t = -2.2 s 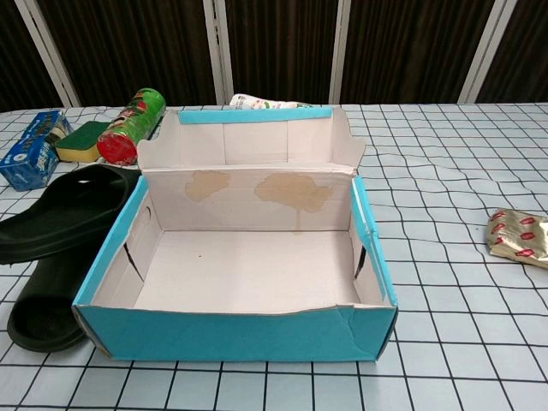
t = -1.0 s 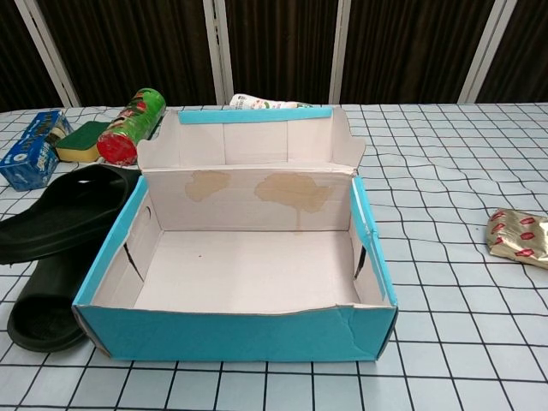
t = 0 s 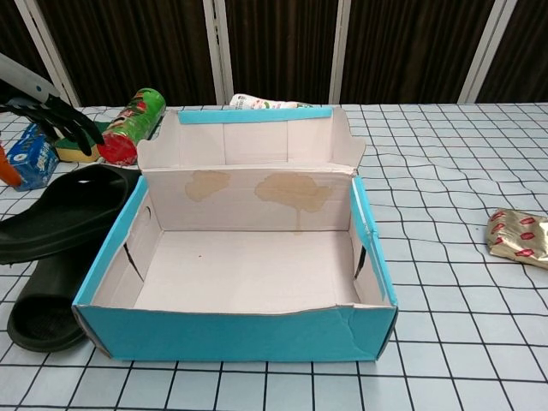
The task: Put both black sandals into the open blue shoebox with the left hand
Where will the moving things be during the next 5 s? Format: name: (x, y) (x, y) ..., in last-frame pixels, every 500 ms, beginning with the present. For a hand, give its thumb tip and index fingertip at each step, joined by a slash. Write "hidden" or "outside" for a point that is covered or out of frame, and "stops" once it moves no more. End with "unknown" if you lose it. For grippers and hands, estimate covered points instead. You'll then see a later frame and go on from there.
black sandal: (53, 214) (53, 214) (53, 214) (54, 217) (53, 223) (37, 198) (80, 141) (170, 79) (217, 133) (261, 165) (273, 189)
black sandal: (73, 267) (73, 267) (73, 268) (73, 270) (71, 275) stops
five-fingered robot hand: (19, 183)/(103, 143) (58, 190)/(125, 148) (86, 198)/(134, 163) (93, 207)/(134, 174) (84, 214)/(132, 178) (63, 178)/(108, 143) (87, 117)/(154, 75) (152, 55)/(253, 0) (199, 118)/(303, 86) (239, 155)/(340, 137) (252, 179)/(351, 167)

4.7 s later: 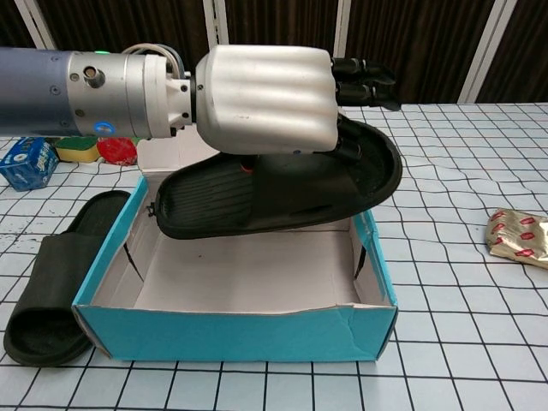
black sandal: (278, 180) (269, 195) (264, 216) (257, 229) (247, 235) (243, 245) stops
open blue shoebox: (242, 244) (242, 244) (244, 245) (244, 244) (238, 243) (232, 242) stops
five-fingered robot hand: (255, 171)/(357, 158) (249, 185)/(348, 174) (248, 205)/(342, 198) (241, 216)/(332, 210) (236, 224)/(323, 218) (235, 240)/(319, 233) (235, 240)/(324, 234) (230, 234)/(328, 227) (223, 223)/(330, 216) (200, 172)/(307, 151) (93, 150)/(186, 79)

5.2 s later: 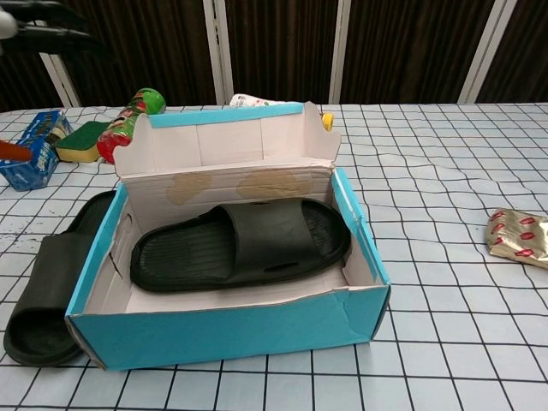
black sandal: (69, 278) (69, 278) (69, 278) (69, 278) (71, 277) (76, 273) (76, 271) (77, 270) (77, 269) (62, 253) (25, 215)
five-fingered robot hand: (31, 155)/(115, 58) outside (0, 317)/(49, 210) (4, 322)/(52, 219) (13, 326)/(58, 229) (27, 318)/(66, 222) (34, 311)/(68, 214) (40, 312)/(71, 215) (44, 315)/(72, 220) (35, 299)/(57, 206) (4, 262)/(13, 164)

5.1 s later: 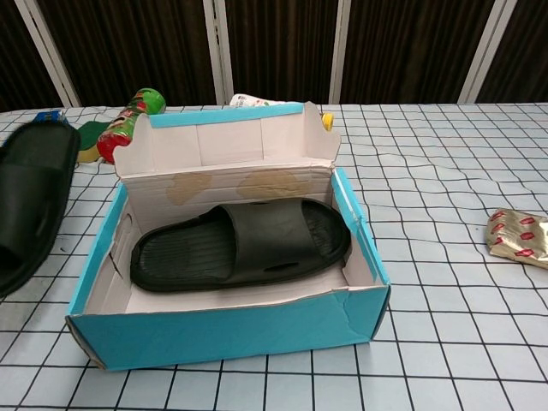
black sandal: (241, 246) (241, 246) (241, 246) (241, 246) (240, 246) (238, 246) (236, 243) (235, 239) stops
black sandal: (21, 210) (29, 33) (183, 156) (205, 253) (202, 275) (208, 275) (207, 274) (209, 268) stops
open blue shoebox: (230, 241) (230, 241) (230, 241) (230, 243) (228, 244) (225, 242) (223, 240) (223, 236) stops
five-fingered robot hand: (0, 257)/(7, 158) outside (88, 153)/(212, 119) (129, 238)/(249, 243) (131, 274)/(242, 281) (137, 294)/(240, 303) (138, 299)/(243, 305) (135, 288)/(255, 293) (126, 278)/(254, 286) (124, 267)/(248, 244) (156, 246)/(243, 201)

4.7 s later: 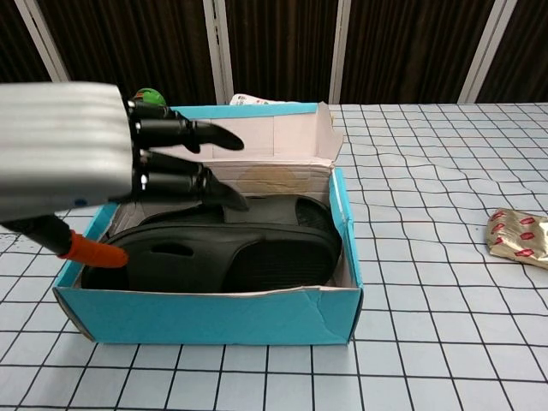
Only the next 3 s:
five-fingered robot hand: (127, 259)/(247, 207) (181, 235)/(239, 196) (198, 250)/(231, 219) (195, 275)/(224, 249) (194, 276)/(220, 253) (165, 201)/(219, 140) outside

